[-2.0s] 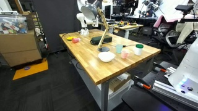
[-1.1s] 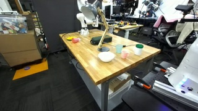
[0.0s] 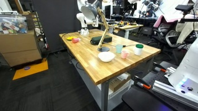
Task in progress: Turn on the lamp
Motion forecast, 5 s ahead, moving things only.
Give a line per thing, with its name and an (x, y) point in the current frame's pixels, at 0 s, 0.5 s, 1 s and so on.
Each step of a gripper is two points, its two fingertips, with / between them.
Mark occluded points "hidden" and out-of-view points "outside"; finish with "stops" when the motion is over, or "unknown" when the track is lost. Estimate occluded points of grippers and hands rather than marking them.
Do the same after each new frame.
gripper: (132, 16)/(124, 19) (131, 17)/(122, 19) (130, 20)/(122, 22) (131, 21)/(122, 22) (129, 19)/(120, 20) (122, 18)/(114, 18) (121, 18)/(113, 18) (120, 23)/(112, 22) (131, 39)/(123, 38) stops

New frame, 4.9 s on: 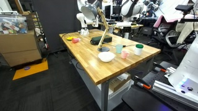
gripper: (131, 38)/(123, 38) (132, 39)/(124, 38) (131, 38)/(124, 37) (131, 38)/(124, 37) (129, 38)/(122, 37) (128, 39)/(121, 38) (127, 39)/(122, 38) (127, 40)/(125, 39) (125, 42)/(125, 42) (124, 42)/(124, 42) (123, 43)/(123, 43)

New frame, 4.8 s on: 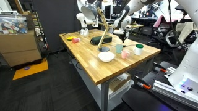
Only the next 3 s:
gripper: (124, 43)/(124, 43) (123, 44)/(123, 44) (124, 45)/(124, 45) (124, 45)/(124, 45) (124, 45)/(124, 45) (123, 42)/(123, 42) (128, 38)/(128, 38)

